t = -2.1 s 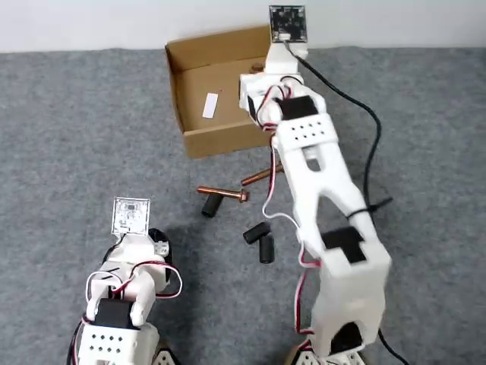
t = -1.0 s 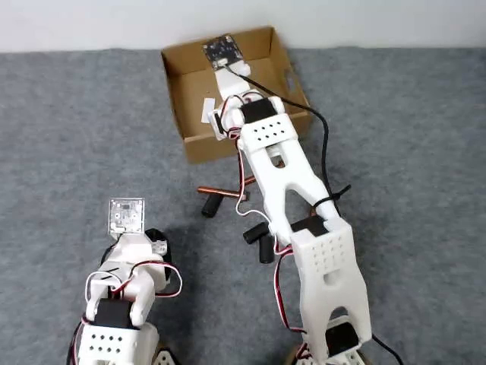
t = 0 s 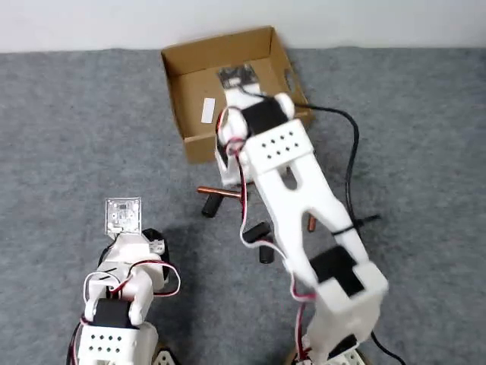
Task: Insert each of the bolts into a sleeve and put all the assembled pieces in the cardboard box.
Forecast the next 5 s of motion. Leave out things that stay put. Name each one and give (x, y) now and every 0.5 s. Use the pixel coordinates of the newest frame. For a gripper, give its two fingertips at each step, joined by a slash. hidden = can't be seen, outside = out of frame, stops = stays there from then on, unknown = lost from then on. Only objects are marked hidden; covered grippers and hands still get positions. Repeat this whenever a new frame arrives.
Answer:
black sleeve: (267, 249) (267, 249) (267, 249) (267, 249) hidden hidden (346, 245) stops
left gripper: (145, 231)/(152, 230) (145, 231)/(152, 230) (145, 231)/(152, 230) (145, 231)/(152, 230) (145, 231)/(152, 230) (145, 231)/(152, 230) (146, 228)/(154, 227) (157, 212)/(167, 211) (180, 194)/(190, 199) (199, 189)/(207, 199) (217, 184)/(225, 198)
right gripper: (238, 173)/(257, 169) (243, 205)/(263, 202) (248, 237)/(269, 234) (264, 255)/(284, 254) (296, 252)/(313, 254) (325, 248)/(340, 253) (335, 242)/(354, 251) stops

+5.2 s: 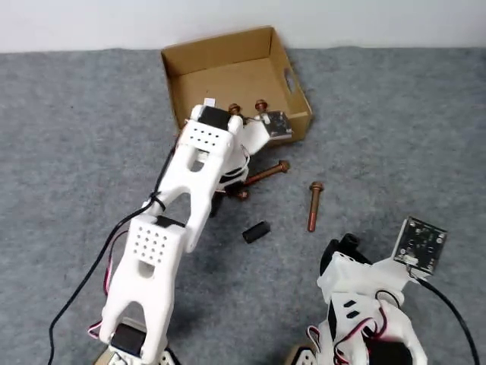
black sleeve: (348, 246) (348, 246) (348, 246) (348, 246) (348, 246) (327, 248) (291, 259) (262, 275) (247, 281) (244, 283) (244, 284)
copper bolt: (224, 193) (225, 197) (226, 199) (224, 193) (213, 194) (187, 213) (180, 218) (197, 233) (227, 247) (235, 252) (237, 255)
black sleeve: (213, 205) hidden hidden (220, 216) stops
left gripper: (225, 182)/(232, 198) (229, 187)/(233, 201) (232, 191)/(235, 203) (232, 184)/(236, 193) (221, 181)/(228, 189) (187, 204)/(200, 210) (170, 215)/(187, 218) (186, 225)/(203, 229) (215, 237)/(233, 242) (223, 241)/(240, 247) (225, 243)/(242, 249)
right gripper: (336, 243)/(355, 252) (336, 243)/(355, 252) (336, 243)/(355, 252) (336, 243)/(355, 252) (336, 243)/(355, 252) (316, 247)/(335, 253) (280, 263)/(299, 261) (252, 283)/(269, 275) (239, 290)/(255, 279) (235, 291)/(252, 280) (235, 291)/(251, 280)

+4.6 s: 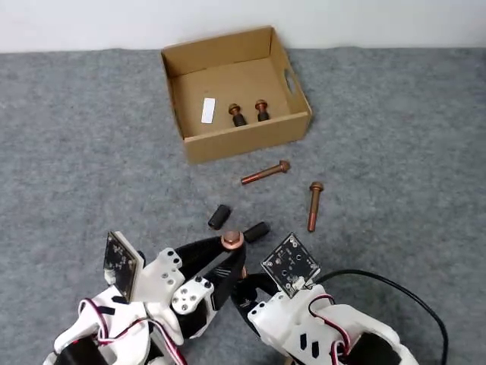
copper bolt with black sleeve: (238, 119) (238, 119) (238, 119) (238, 119) (238, 119) (238, 119) (238, 119) (238, 119) (238, 119) (234, 120) (224, 123)
copper bolt with black sleeve: (263, 113) (263, 113) (263, 113) (263, 113) (263, 113) (263, 113) (263, 113) (263, 113) hidden hidden (251, 115)
black sleeve: (244, 284) (244, 284) (241, 281) (236, 268) (241, 264) (254, 253) (288, 210) (277, 140) (260, 93) (254, 95) hidden
copper bolt: (237, 254) (237, 255) (235, 252) (230, 258) (239, 257) (255, 249) (289, 207) (276, 135) (259, 89) (254, 92) hidden
left gripper: (225, 242)/(241, 248) (226, 243)/(242, 249) (224, 241)/(241, 247) (217, 248)/(236, 252) (206, 240)/(231, 247) (186, 232)/(212, 240) (140, 227)/(152, 229) (142, 236)/(151, 237) (141, 234)/(149, 235) (138, 233)/(147, 233) (135, 231)/(144, 231)
right gripper: (235, 291)/(251, 280) (235, 291)/(251, 280) (232, 287)/(248, 275) (229, 273)/(244, 258) (233, 268)/(250, 253) (245, 256)/(263, 243) (277, 211)/(297, 204) (264, 141)/(285, 137) (249, 97)/(268, 92) (250, 108)/(269, 101) (263, 129)/(282, 122)

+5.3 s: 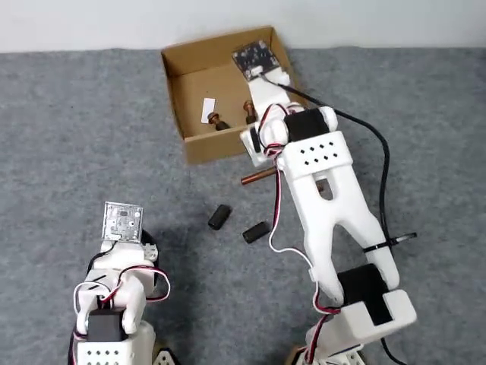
black sleeve: (256, 232) (256, 232) (256, 232) (256, 232) (248, 234) (250, 224) (296, 224) hidden hidden (350, 250) (350, 249)
left gripper: (135, 231)/(144, 231) (135, 231)/(144, 231) (135, 231)/(144, 231) (135, 231)/(144, 231) (135, 231)/(144, 231) (135, 231)/(144, 231) (135, 232)/(144, 232) (137, 222)/(148, 223) (142, 207)/(155, 208) (176, 176)/(189, 181) (226, 155)/(239, 166)
right gripper: (268, 142)/(287, 137) (260, 215)/(278, 211) (239, 223)/(261, 216) (239, 229)/(259, 224) (239, 230)/(256, 230) (241, 220)/(258, 219) (290, 216)/(306, 220) (318, 233)/(335, 239) (338, 249)/(354, 256) (341, 243)/(358, 250) (340, 243)/(358, 249)

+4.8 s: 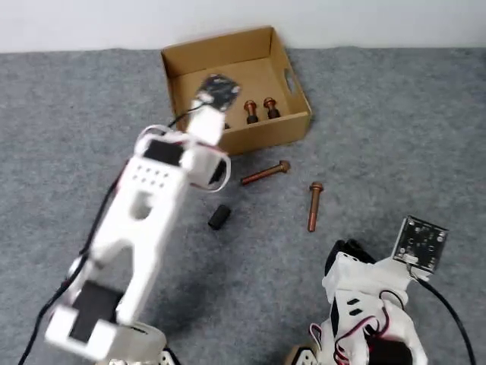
left gripper: (210, 155)/(223, 165) (251, 154)/(262, 167) (261, 160)/(271, 173) (266, 163)/(274, 176) (268, 163)/(273, 177) (267, 162)/(274, 175) (268, 163)/(276, 175) (270, 163)/(276, 176) (270, 163)/(276, 176) (270, 165)/(276, 179) (269, 169)/(273, 193)

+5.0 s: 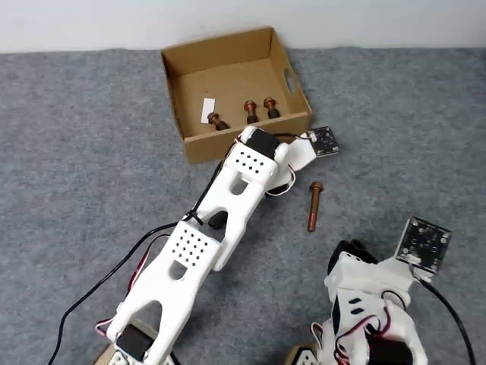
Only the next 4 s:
left gripper: (269, 169)/(273, 193) (265, 166)/(274, 189) (262, 163)/(273, 184) (264, 166)/(270, 184) (271, 173)/(276, 197) (273, 167)/(283, 187) (273, 166)/(283, 186) (272, 166)/(281, 186) (272, 167)/(279, 186)

